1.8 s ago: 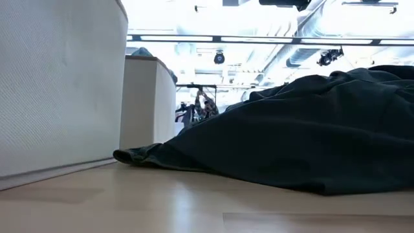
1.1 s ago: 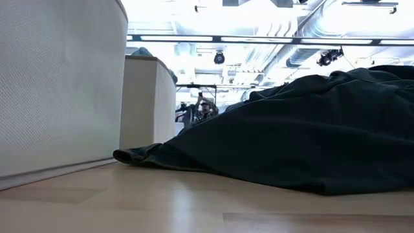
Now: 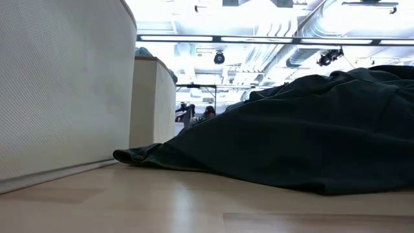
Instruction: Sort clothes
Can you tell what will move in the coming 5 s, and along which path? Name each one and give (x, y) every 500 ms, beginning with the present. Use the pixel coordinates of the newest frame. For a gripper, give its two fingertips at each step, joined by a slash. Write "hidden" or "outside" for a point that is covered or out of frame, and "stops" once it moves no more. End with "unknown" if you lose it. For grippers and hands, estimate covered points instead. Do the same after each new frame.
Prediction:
dark navy garment: (304, 133) (304, 133) (304, 137) (275, 85) (265, 66) (266, 67) (268, 67) (270, 67) (270, 70) hidden hidden
left gripper: outside outside outside outside outside outside outside (252, 6)/(246, 2) (268, 8)/(264, 4) outside outside
right gripper: outside (301, 36)/(301, 10) (327, 123)/(307, 113) outside outside outside outside outside outside outside outside

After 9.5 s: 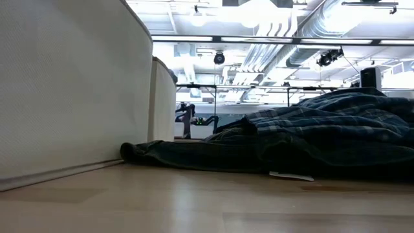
blue plaid shirt: (336, 120) (335, 119) (334, 119) (329, 117) (310, 113) (288, 60) (281, 69) (281, 67) (291, 72) (293, 73) (288, 60)
blue denim jeans: (280, 150) (280, 150) (280, 150) (280, 150) (272, 148) stops
left gripper: outside outside outside (148, 13)/(150, 8) (149, 13)/(158, 5) (166, 8)/(177, 3) outside outside (249, 23)/(252, 13) (254, 18)/(256, 11) (259, 14)/(259, 10)
right gripper: outside outside outside (356, 129)/(343, 123) (323, 107)/(320, 104) (291, 19)/(288, 16) (285, 16)/(281, 13) outside outside outside outside

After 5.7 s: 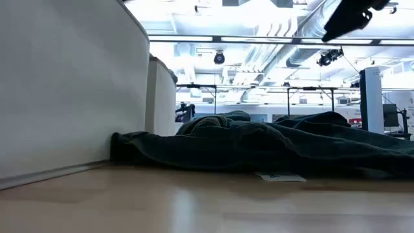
blue plaid shirt: hidden (146, 5) (149, 38) hidden hidden hidden hidden hidden (137, 23) (144, 31) (146, 31)
left gripper: outside outside outside outside (166, 21)/(163, 16) (169, 23)/(166, 17) (169, 23)/(166, 17) (136, 16)/(134, 13) outside outside outside
right gripper: (322, 41)/(325, 28) (323, 45)/(326, 30) (319, 40)/(322, 25) (315, 35)/(319, 18) (311, 29)/(316, 11) (310, 28)/(315, 10) (309, 27)/(314, 8) (307, 24)/(312, 5) (307, 38)/(312, 24) (314, 69)/(314, 64) (330, 94)/(319, 89)

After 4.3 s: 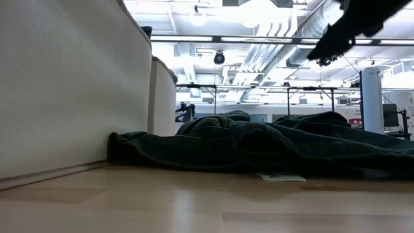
blue plaid shirt: (144, 31) (145, 31) (147, 31) (149, 30) (158, 27) (158, 27) (158, 27) (155, 29) hidden hidden hidden
blue denim jeans: (272, 146) (272, 146) (273, 146) (273, 146) (276, 142) (279, 137) (278, 131) (244, 68) (232, 48) (235, 57) (239, 65)
left gripper: outside outside outside (261, 111)/(262, 107) (265, 136)/(272, 131) (257, 137)/(263, 133) (246, 67)/(249, 65) outside outside outside outside
right gripper: (308, 59)/(312, 54) (324, 84)/(317, 79) (340, 109)/(322, 104) (356, 135)/(327, 129) (310, 136)/(299, 129) (281, 129)/(278, 126) (265, 118)/(262, 115) outside outside outside outside

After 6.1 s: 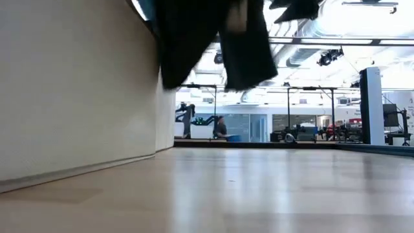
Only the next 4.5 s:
blue denim jeans: (210, 23) (209, 10) (159, 48) (144, 58) (147, 59) (150, 59) stops
left gripper: outside outside outside (189, 25)/(191, 21) (188, 29)/(190, 25) (187, 34)/(189, 29) (187, 38)/(189, 32) (187, 38)/(189, 32) (187, 38)/(189, 32) outside
right gripper: (274, 23)/(269, 8) (282, 28)/(276, 18) (287, 18)/(281, 4) (286, 19)/(280, 7) (285, 20)/(279, 8) (284, 22)/(279, 9) (283, 23)/(278, 10) (282, 23)/(277, 12) (279, 28)/(274, 18) (279, 30)/(272, 21)

